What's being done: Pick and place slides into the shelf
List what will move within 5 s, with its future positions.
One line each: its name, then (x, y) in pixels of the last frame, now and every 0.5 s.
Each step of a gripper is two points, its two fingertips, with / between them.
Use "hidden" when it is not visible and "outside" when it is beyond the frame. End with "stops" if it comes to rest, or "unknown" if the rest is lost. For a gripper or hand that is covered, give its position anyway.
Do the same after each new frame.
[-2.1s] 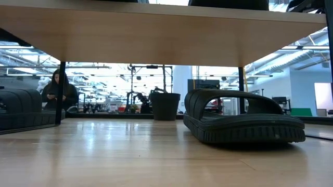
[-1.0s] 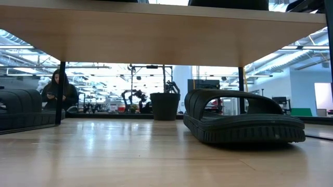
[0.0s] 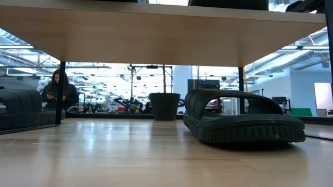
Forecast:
black slide sandal: (228, 3) (228, 3) (228, 3) (228, 3) (228, 3) (228, 3) (236, 5) stops
wooden shelf with black metal frame: (156, 44) (156, 44) (156, 44) (156, 44) (156, 44) (156, 44) (163, 46) stops
left gripper: outside outside outside (16, 63)/(9, 34) (11, 59)/(4, 45) (21, 58)/(9, 34) (36, 51)/(35, 45) outside outside outside outside

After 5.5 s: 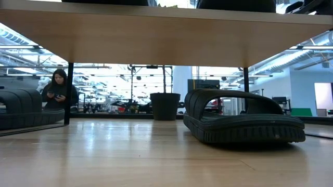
black slide sandal: (18, 110) (18, 107) (18, 97) (17, 88) (16, 87) (17, 86) hidden (8, 86) (69, 69) (83, 66) (87, 70)
black slide sandal: (242, 118) (242, 118) (242, 118) (242, 118) (242, 118) (242, 118) (242, 118) (242, 118) (242, 118) (246, 118) (250, 117)
black slide sandal: (114, 2) (114, 2) (108, 2) (103, 3) stops
black slide sandal: (236, 5) (236, 5) (230, 5) (226, 6) stops

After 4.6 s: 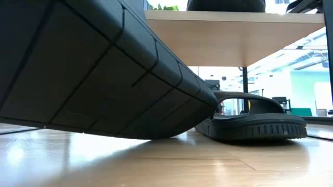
black slide sandal: (86, 65) (88, 71) (91, 82) (95, 94) (96, 99) stops
black slide sandal: (103, 3) (103, 3) (127, 2) (157, 1) (168, 2) (183, 6) (190, 8) (187, 9) stops
black slide sandal: (226, 6) (226, 6) (231, 6) (237, 6) (239, 7) (238, 14) (238, 18) stops
wooden shelf with black metal frame: (159, 47) (159, 47) (160, 47) (162, 48) (163, 48) (171, 53) (176, 56) stops
left gripper: outside outside outside outside (93, 12)/(105, 10) (111, 28)/(125, 25) outside outside outside outside outside
right gripper: (286, 11)/(301, 14) (286, 11)/(301, 14) (286, 11)/(301, 14) (286, 11)/(301, 14) (285, 12)/(300, 14) (276, 13)/(290, 13) (272, 12)/(286, 10) (274, 9)/(290, 6) (279, 6)/(295, 4) (281, 6)/(298, 4) (281, 8)/(298, 6)

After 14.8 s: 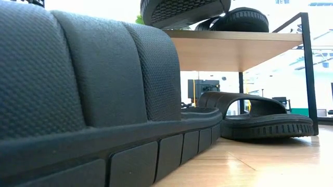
black slide sandal: (185, 8) (187, 8) (189, 25) (192, 42) (194, 52) (194, 52) (194, 52) (194, 52) (194, 52) (193, 51) (188, 48)

